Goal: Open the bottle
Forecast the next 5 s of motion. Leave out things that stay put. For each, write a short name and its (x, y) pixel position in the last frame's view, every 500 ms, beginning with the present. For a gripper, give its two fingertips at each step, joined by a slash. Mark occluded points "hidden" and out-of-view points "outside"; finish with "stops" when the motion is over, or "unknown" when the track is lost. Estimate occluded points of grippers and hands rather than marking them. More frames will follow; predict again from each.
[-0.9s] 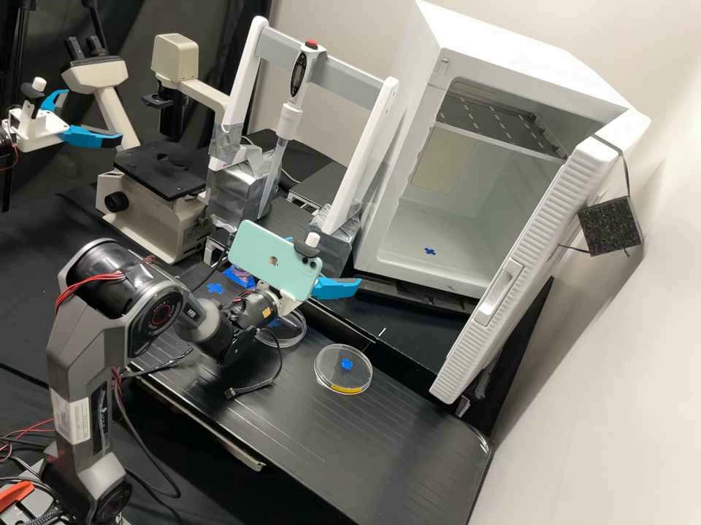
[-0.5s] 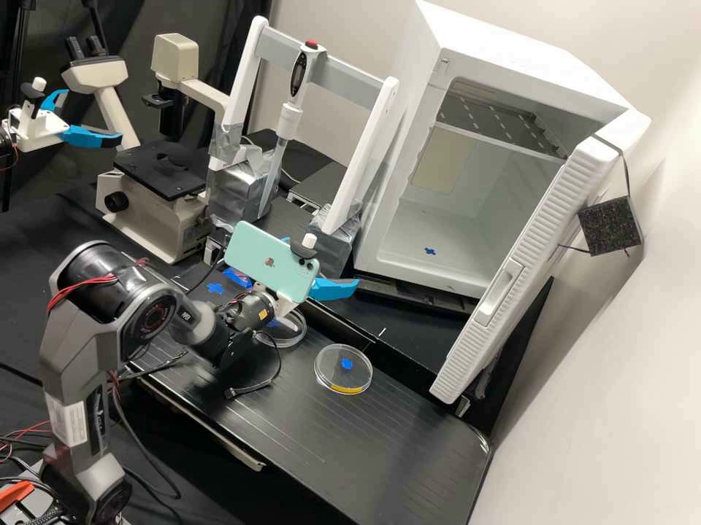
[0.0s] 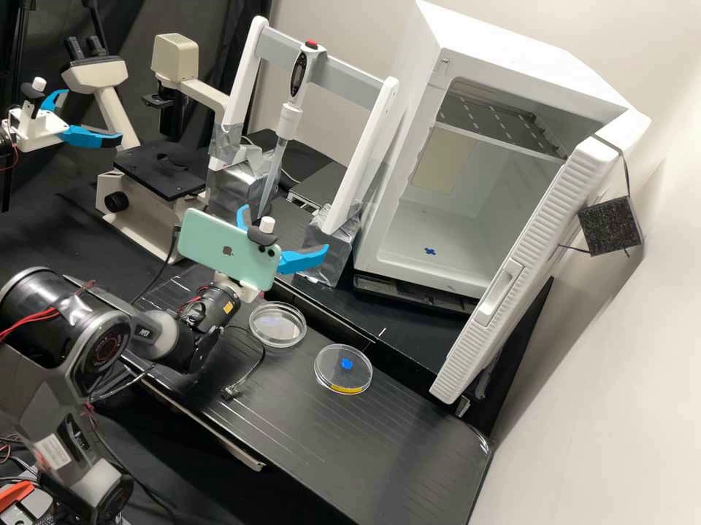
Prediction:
white bottle cap: hidden hidden hidden hidden hidden hidden hidden hidden (231, 240) (225, 254) hidden
robot's right gripper: (324, 248)/(240, 206) (294, 256)/(210, 223) (262, 242)/(250, 237) (265, 243)/(254, 239) (265, 244)/(254, 239) (265, 244)/(254, 240) (263, 243)/(251, 238) (263, 241)/(251, 236) (254, 224)/(242, 219) (234, 251)/(221, 247) (225, 262)/(213, 258)

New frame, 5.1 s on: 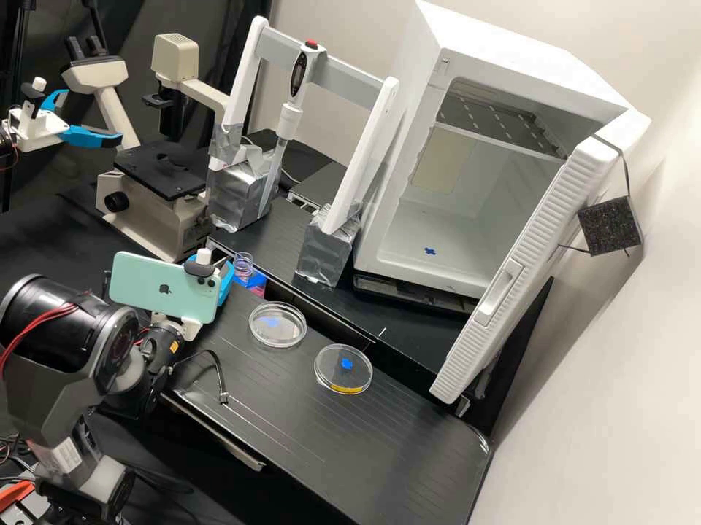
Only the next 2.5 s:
robot's right gripper: (225, 262)/(213, 258) (240, 263)/(228, 259) (232, 264)/(220, 259) (266, 282)/(175, 253) (266, 273)/(174, 244) (293, 261)/(197, 217)

